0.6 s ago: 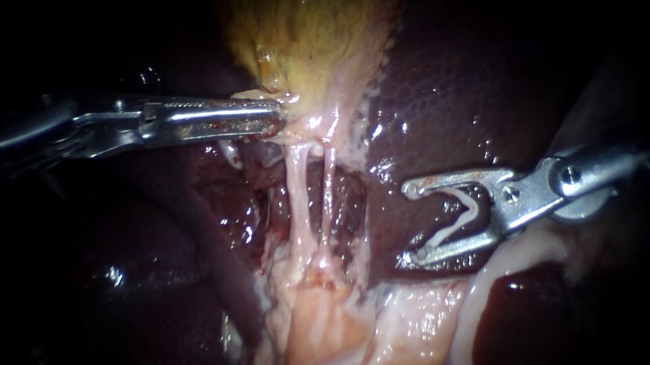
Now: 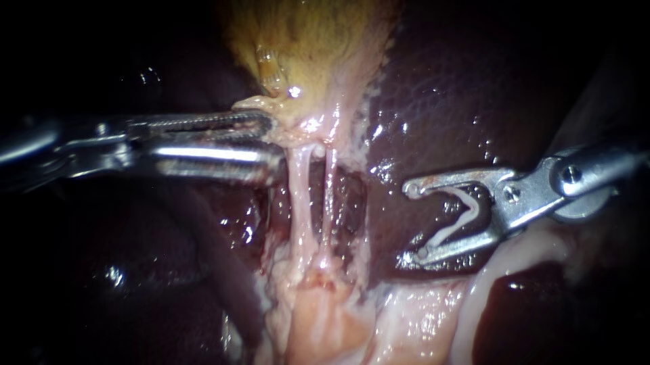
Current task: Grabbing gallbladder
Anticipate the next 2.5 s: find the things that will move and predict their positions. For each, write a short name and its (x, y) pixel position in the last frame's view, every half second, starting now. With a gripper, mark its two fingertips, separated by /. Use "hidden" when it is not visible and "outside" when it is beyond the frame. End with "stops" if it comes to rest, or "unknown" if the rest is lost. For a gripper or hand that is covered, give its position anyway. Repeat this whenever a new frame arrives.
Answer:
yellow-green gallbladder: (314, 60) (314, 61) (314, 61) (315, 58) (312, 59) (293, 52)
left gripper: (272, 123)/(283, 167) (229, 63)/(240, 160) (262, 81)/(272, 159) (281, 107)/(284, 132) (266, 117)/(267, 128) (224, 84)/(221, 100)

